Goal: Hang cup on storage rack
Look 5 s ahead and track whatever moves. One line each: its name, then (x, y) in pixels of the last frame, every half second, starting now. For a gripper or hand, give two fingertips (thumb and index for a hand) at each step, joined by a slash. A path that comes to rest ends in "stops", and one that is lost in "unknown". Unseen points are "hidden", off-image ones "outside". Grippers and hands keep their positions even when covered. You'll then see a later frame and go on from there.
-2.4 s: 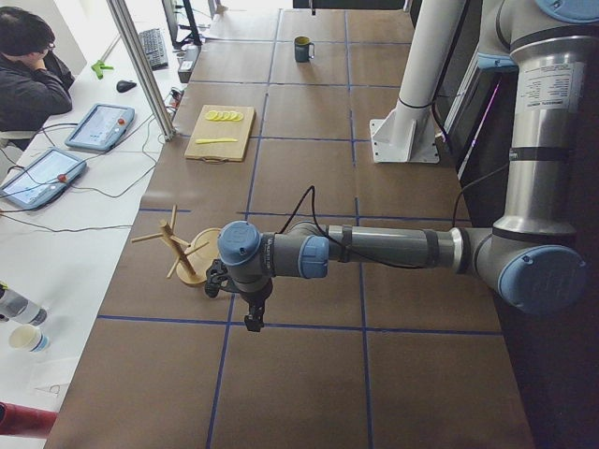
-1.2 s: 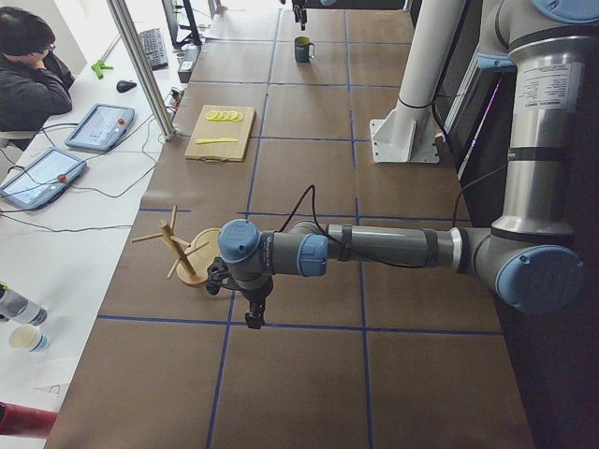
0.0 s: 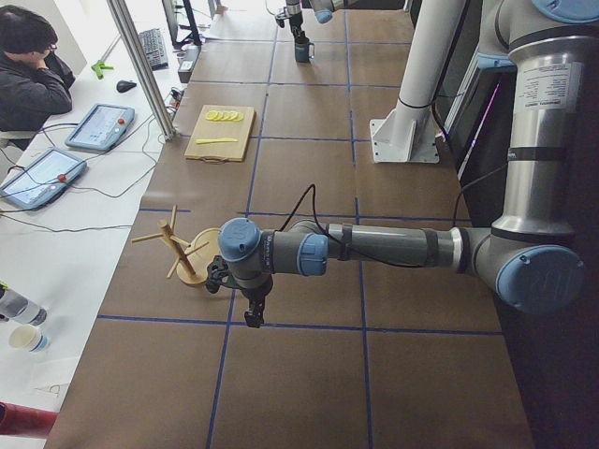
dark teal mug with yellow inside: (303, 50) (303, 50) (301, 52) (294, 60) (289, 69) (293, 90) (298, 112) (301, 127) stops
robot's right gripper: (303, 51)/(297, 45) (301, 50)/(300, 50) (300, 49)/(299, 49) (292, 50)/(292, 50) (290, 70)/(290, 70) (297, 93)/(297, 92) (303, 116)/(303, 115) (307, 126)/(307, 125) (306, 129)/(307, 127) (298, 122)/(306, 113) (295, 96)/(302, 86)

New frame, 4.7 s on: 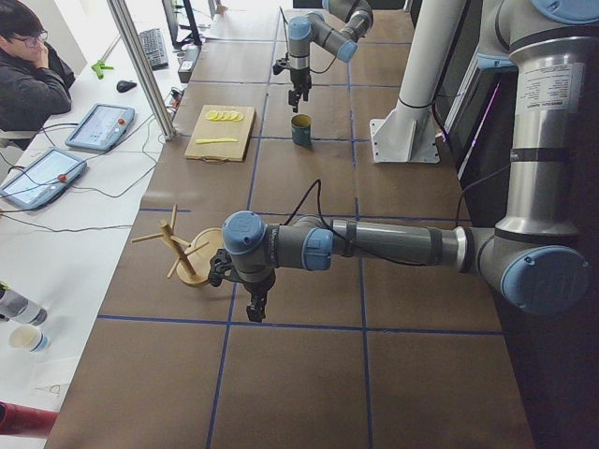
robot's left gripper: (262, 316)/(270, 284) (264, 317)/(272, 285) (271, 323)/(278, 291) (274, 323)/(280, 291) (271, 320)/(277, 288) (259, 308)/(268, 277) (243, 279)/(258, 251) (244, 227)/(265, 208) (258, 186)/(280, 175) (277, 161)/(297, 153) (298, 150)/(317, 145)
robot's right gripper: (296, 112)/(305, 102) (289, 84)/(295, 73) (281, 51)/(283, 41) (291, 24)/(289, 15) (312, 8)/(310, 0) (316, 6)/outside (313, 5)/outside (310, 8)/outside stops

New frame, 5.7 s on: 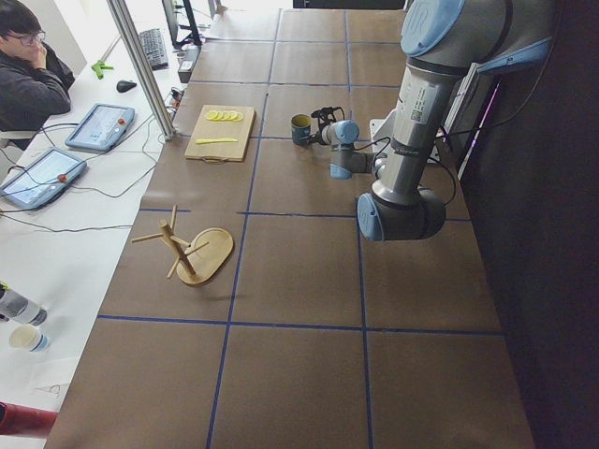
dark teal mug with yellow inside: (301, 130) (301, 130) (301, 129) (301, 128) (296, 125) (278, 127) (252, 134) (225, 140) (211, 150) (199, 160) (192, 171)
robot's left gripper: (304, 142)/(322, 136) (303, 141)/(321, 136) (303, 141)/(317, 137) (307, 140)/(311, 138) (303, 136)/(307, 134) (294, 131)/(297, 128) (280, 127)/(280, 122) (245, 136)/(243, 130) (226, 143)/(223, 137) (219, 151)/(214, 146) (204, 165)/(200, 161)

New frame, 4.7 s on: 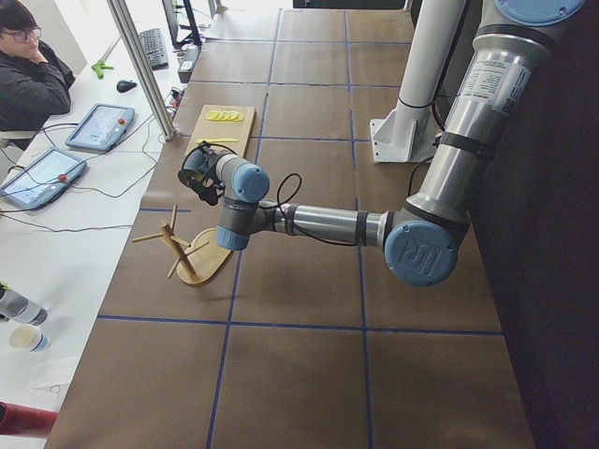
dark teal mug with yellow inside: (195, 165) (190, 176) (185, 188) (182, 199) (183, 211) (182, 212) stops
robot's left gripper: (212, 157)/(208, 152) (200, 168)/(195, 164) (196, 177)/(191, 174) (197, 188)/(191, 185) (197, 201)/(192, 198) (197, 208)/(191, 205) (201, 214)/(187, 206) (210, 217)/(186, 203) (227, 225)/(211, 202) (232, 238)/(225, 210) (229, 259)/(232, 229)

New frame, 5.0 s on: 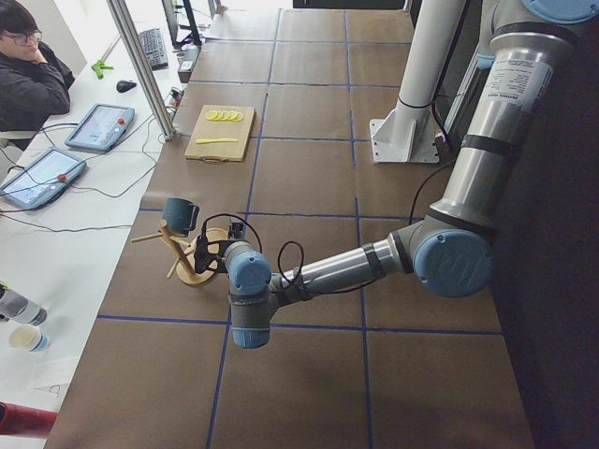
green-handled tool: (102, 66) (102, 66) (102, 66) (102, 66) (102, 66) (100, 63) (97, 59) (95, 57) stops
person's hand: (30, 53)/(36, 48) (30, 53)/(36, 48) (32, 52)/(38, 46) (55, 58)/(62, 52) (98, 70)/(106, 65) (102, 69)/(109, 67) (99, 65)/(106, 66) (96, 63)/(103, 65) (94, 62)/(101, 64) stops
robot's left gripper: (229, 258)/(232, 228) (222, 288)/(233, 258) (204, 319)/(223, 293) (187, 344)/(212, 321) (192, 355)/(215, 327) (225, 335)/(234, 301) (242, 329)/(247, 294) (246, 327)/(251, 293) (256, 330)/(260, 296) (258, 332)/(261, 297) (260, 334)/(264, 299)

